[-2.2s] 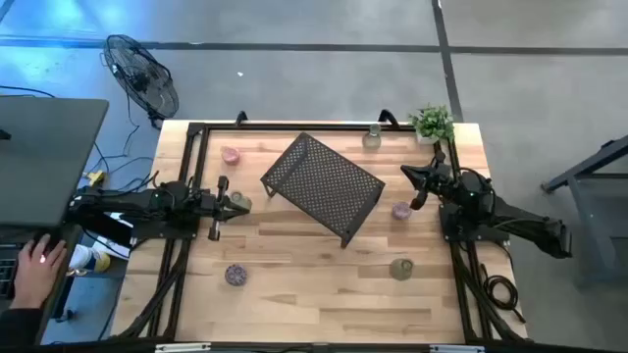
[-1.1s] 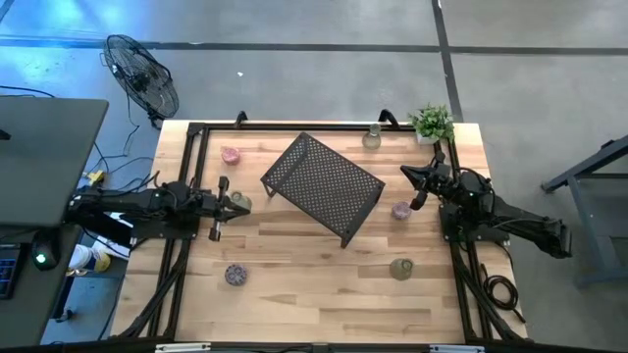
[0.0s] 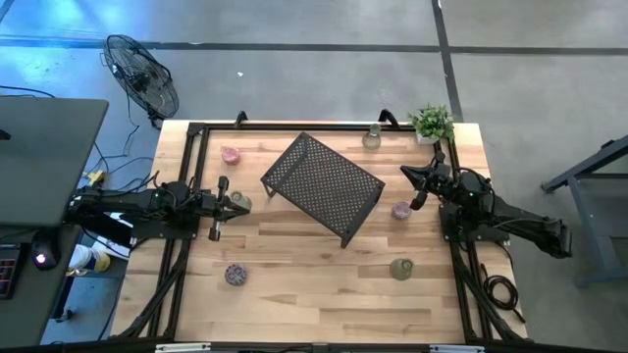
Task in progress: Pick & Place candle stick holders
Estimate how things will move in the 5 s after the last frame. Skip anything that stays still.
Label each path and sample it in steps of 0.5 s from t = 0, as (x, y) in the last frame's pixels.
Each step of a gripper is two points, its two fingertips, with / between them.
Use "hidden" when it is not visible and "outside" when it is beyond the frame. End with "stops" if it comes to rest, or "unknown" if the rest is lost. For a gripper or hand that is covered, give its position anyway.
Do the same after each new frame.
green glass candlestick holder: (372, 138) (372, 138) (372, 138) (372, 138) (372, 138) hidden (372, 138) (372, 138) (370, 135) (343, 133) (313, 133)
robot's left gripper: (249, 213)/(249, 213) (249, 212)/(249, 212) (250, 204)/(250, 204) (250, 207)/(250, 207) (250, 204)/(250, 204) (250, 202)/(250, 202) (250, 202)/(250, 203) (250, 203)/(250, 203) (250, 202)/(250, 202) (250, 196)/(250, 196) (250, 195)/(250, 195)
robot's right gripper: (401, 167)/(401, 167) (401, 167)/(401, 167) (401, 166)/(401, 166) (410, 155)/(410, 155) (395, 136)/(395, 136) (371, 130)/(380, 127) (368, 133)/(383, 127) (367, 132)/(377, 128) (366, 128)/(373, 124) (350, 113)/(358, 107) (315, 125)/(321, 118)

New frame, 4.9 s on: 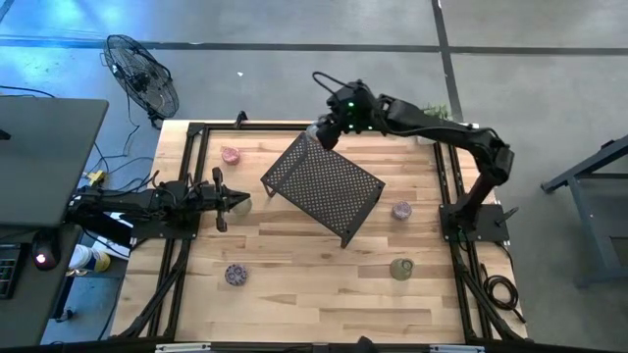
green glass candlestick holder: (316, 133) (310, 140) (309, 146) stops
robot's left gripper: (250, 195)/(250, 195) (250, 195)/(250, 196) (250, 196)/(250, 196) (250, 196)/(250, 196) (250, 197)/(250, 197) (250, 197)/(250, 197) (250, 198)/(250, 198) (250, 199)/(250, 199) (250, 199)/(250, 199) (246, 199)/(246, 199) (236, 193)/(242, 205)
robot's right gripper: (318, 123)/(324, 117) (308, 135)/(314, 128) (308, 138)/(313, 130) (308, 141)/(313, 132) (306, 142)/(310, 133) (304, 142)/(310, 128) (315, 140)/(319, 129) (341, 194)/(341, 193) (371, 228)/(371, 228) (367, 229)/(367, 229) (364, 230)/(364, 230)

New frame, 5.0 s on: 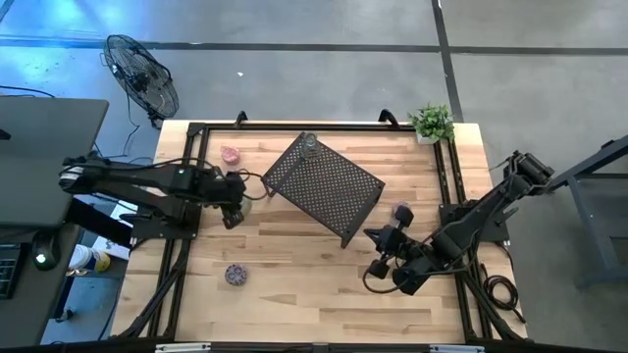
green glass candlestick holder: (240, 203) (240, 203) (240, 203) (241, 203) (242, 204) (242, 204) (253, 213) (255, 213) (260, 212) (264, 211) (268, 211)
robot's left gripper: (236, 193)/(242, 205) (234, 185)/(243, 200) (232, 187)/(240, 203) (235, 194)/(239, 204) (238, 197)/(241, 206) (237, 196)/(239, 205) (250, 205)/(250, 215) (256, 206)/(256, 216) (260, 207)/(260, 217) (268, 207)/(268, 217) (270, 206)/(269, 217)
robot's right gripper: (364, 230)/(364, 230) (364, 230)/(364, 230) (363, 230)/(363, 230) (363, 230)/(363, 230) (363, 230)/(363, 230) (348, 230)/(348, 230) (288, 225)/(289, 219) (262, 225)/(267, 204) (258, 220)/(261, 199) (258, 223)/(260, 207) (258, 221)/(259, 208)

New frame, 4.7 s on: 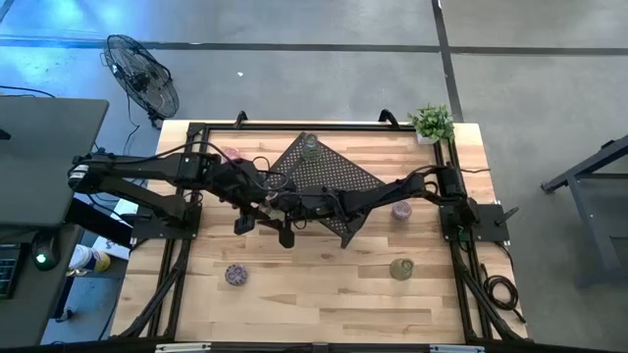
green glass candlestick holder: (266, 211) (270, 211) (274, 212) (284, 207) (318, 180) (337, 162) stops
robot's left gripper: (270, 206)/(269, 217) (273, 205)/(272, 218) (271, 196)/(270, 209) (253, 188)/(253, 188) (255, 188)/(255, 188) (255, 178)/(255, 178) (256, 172)/(256, 172) stops
robot's right gripper: (258, 221)/(259, 208) (259, 222)/(260, 210) (259, 221)/(260, 213) (266, 214)/(266, 206) (307, 189)/(310, 182) (325, 151)/(329, 145) (325, 149)/(329, 143) (326, 150)/(330, 144) (324, 153)/(330, 145) (325, 154)/(332, 146) (329, 159)/(339, 147)

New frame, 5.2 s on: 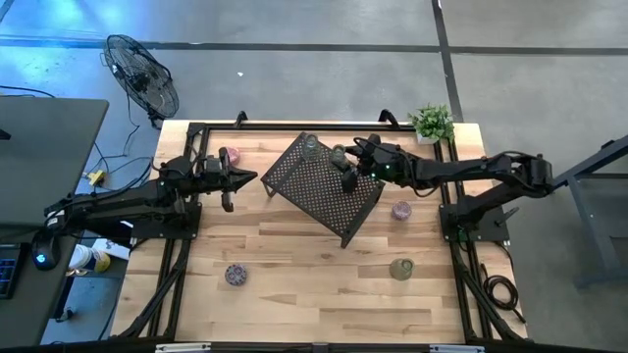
robot's left gripper: (257, 174)/(257, 174) (257, 174)/(257, 174) (258, 177)/(258, 177) (258, 182)/(258, 182) stops
robot's right gripper: (332, 161)/(340, 149) (349, 171)/(355, 161) (367, 201)/(367, 200) (381, 244)/(381, 244) (405, 275)/(410, 272) (405, 274)/(423, 265) (394, 269)/(409, 260) (391, 266)/(399, 259) (372, 212)/(380, 204) (359, 174)/(366, 166) (357, 174)/(365, 164)

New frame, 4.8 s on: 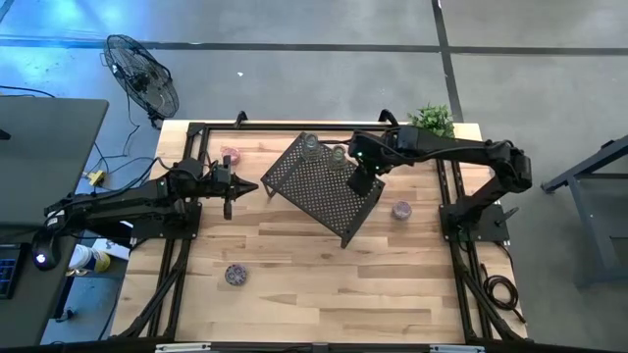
robot's left gripper: (258, 186)/(258, 186) (258, 186)/(258, 187) (258, 186)/(258, 186) (258, 186)/(258, 186) (258, 189)/(258, 189) (258, 192)/(258, 192) (258, 209)/(258, 209) (261, 224)/(261, 224) (257, 245)/(257, 247) (243, 246)/(246, 264) (238, 261)/(238, 284)
robot's right gripper: (358, 174)/(365, 166) (356, 172)/(365, 160) (355, 170)/(365, 156) (364, 161)/(374, 147) (373, 177)/(374, 175) (360, 204)/(360, 204) (364, 208)/(364, 208) stops

